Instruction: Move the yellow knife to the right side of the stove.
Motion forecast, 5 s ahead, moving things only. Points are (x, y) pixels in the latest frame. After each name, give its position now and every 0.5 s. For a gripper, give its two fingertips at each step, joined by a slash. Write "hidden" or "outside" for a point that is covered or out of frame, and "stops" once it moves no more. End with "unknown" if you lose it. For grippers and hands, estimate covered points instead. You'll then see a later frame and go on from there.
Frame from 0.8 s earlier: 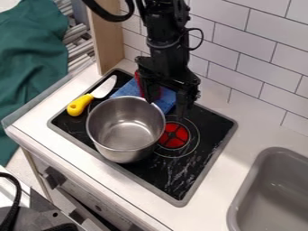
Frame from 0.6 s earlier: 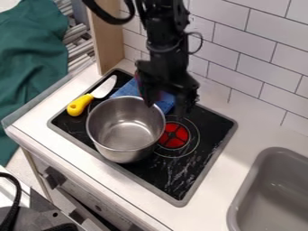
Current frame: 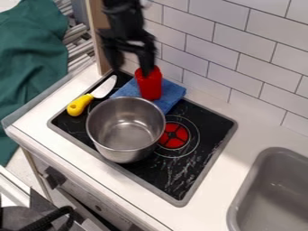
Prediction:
yellow-handled toy knife: (91, 96) (91, 96) (91, 96) (91, 96) (91, 96) (91, 96) (91, 95) (99, 85) (107, 74) (126, 80) (166, 109)
black robot gripper: (116, 68)/(147, 75) (77, 62)/(102, 69) (59, 84)/(83, 91) (54, 102)/(80, 108) (60, 112)/(84, 115) (66, 113)/(85, 115) (68, 112)/(85, 114) (77, 104)/(95, 105) (83, 95)/(103, 97) (97, 104)/(120, 108) (132, 136)/(160, 142)

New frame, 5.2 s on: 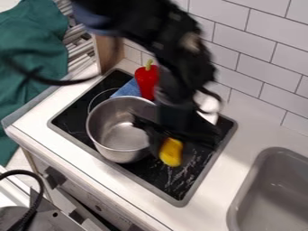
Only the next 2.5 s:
yellow-handled toy knife: (190, 128) (209, 136) (219, 139) (214, 138) (209, 136) (205, 135)
steel pot: (126, 129) (126, 129) (125, 128) (122, 127) (120, 126) (118, 125)
black robot gripper: (156, 155)/(185, 162) (181, 163)/(208, 170) (192, 162)/(219, 171) (182, 150)/(214, 160) (172, 137)/(209, 149) (164, 127)/(205, 140)

